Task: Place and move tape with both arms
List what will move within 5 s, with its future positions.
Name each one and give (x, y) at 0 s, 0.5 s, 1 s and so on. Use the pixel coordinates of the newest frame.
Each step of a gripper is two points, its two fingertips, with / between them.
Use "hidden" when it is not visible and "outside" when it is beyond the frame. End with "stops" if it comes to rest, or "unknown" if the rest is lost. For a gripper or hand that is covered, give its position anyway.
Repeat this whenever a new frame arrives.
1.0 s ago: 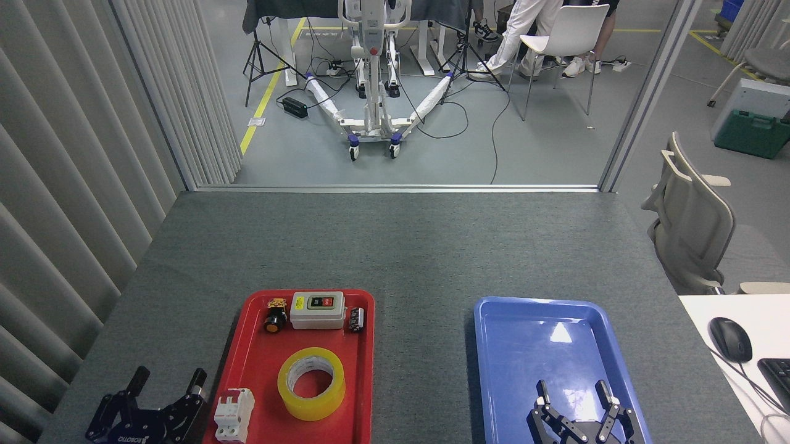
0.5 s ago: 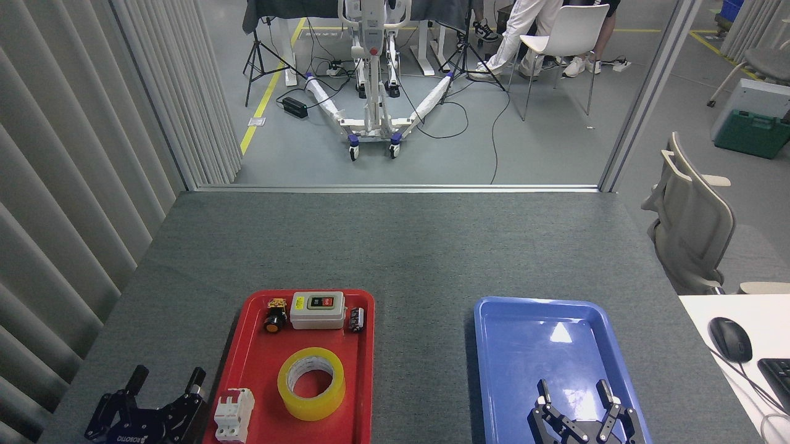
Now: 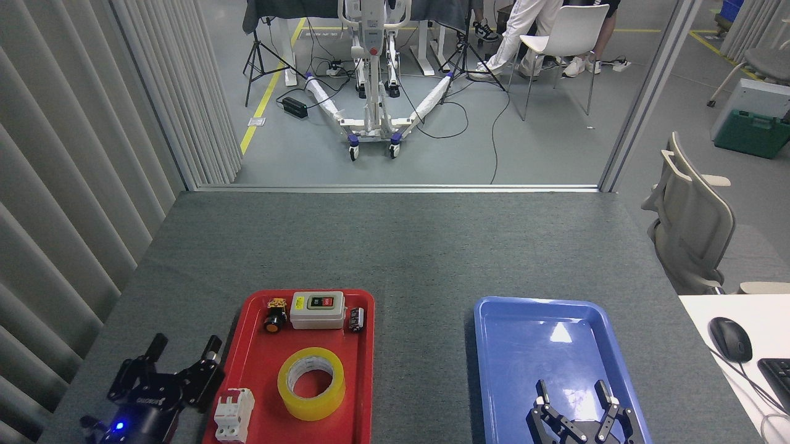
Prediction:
yellow tape roll: (311, 384) (311, 384) (311, 384) (311, 384) (309, 383) (307, 385) (312, 393) (329, 356) (432, 326) (466, 354) (483, 372)
robot's left gripper: (163, 334)/(213, 335) (223, 328)/(266, 339) (244, 343)/(284, 356) (256, 346)/(295, 360) (252, 361)/(291, 376) (281, 379)/(282, 379) (302, 383)/(302, 383) (322, 339)/(322, 339) (432, 302)/(432, 302) (465, 333)/(465, 333) (465, 348)/(465, 348)
robot's right gripper: (596, 380)/(541, 380) (600, 380)/(544, 380) (600, 379)/(545, 379) (598, 373)/(542, 373) (609, 370)/(551, 371) (616, 374)/(557, 376) (610, 386)/(551, 387) (616, 387)/(556, 386) (577, 374)/(523, 389) (513, 375)/(475, 418) (462, 402)/(461, 403)

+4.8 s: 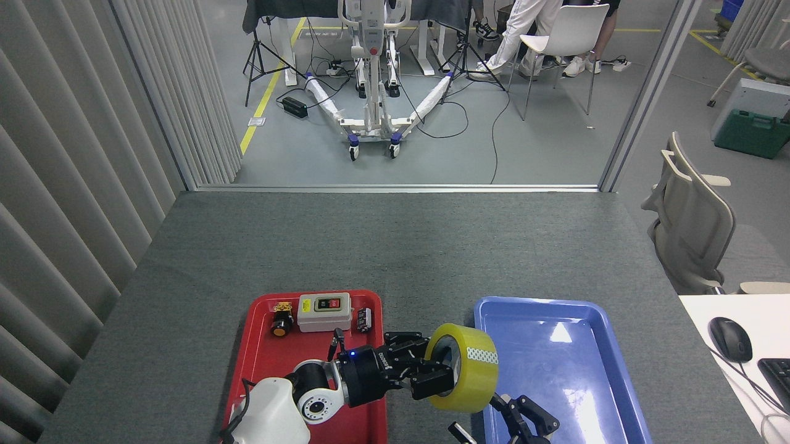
yellow tape roll: (462, 368) (529, 383) (584, 389) (599, 381) (578, 381) (568, 375) stops
robot's left gripper: (459, 343)/(459, 343) (459, 346)/(476, 368) (395, 295)/(420, 320) (224, 319)/(273, 336) (198, 332)/(250, 337) (193, 331)/(246, 333) (195, 331)/(247, 334) (197, 327)/(249, 331) (204, 314)/(255, 320) (187, 296)/(239, 299) (185, 283)/(237, 286)
robot's right gripper: (468, 394)/(457, 408) (463, 408)/(463, 408) (583, 389)/(583, 389) (576, 378)/(576, 378) (576, 391)/(531, 396) (587, 379)/(540, 383) (615, 390)/(563, 387) (621, 389)/(569, 385) (626, 375)/(572, 373) (633, 371)/(577, 370) (632, 372)/(577, 371)

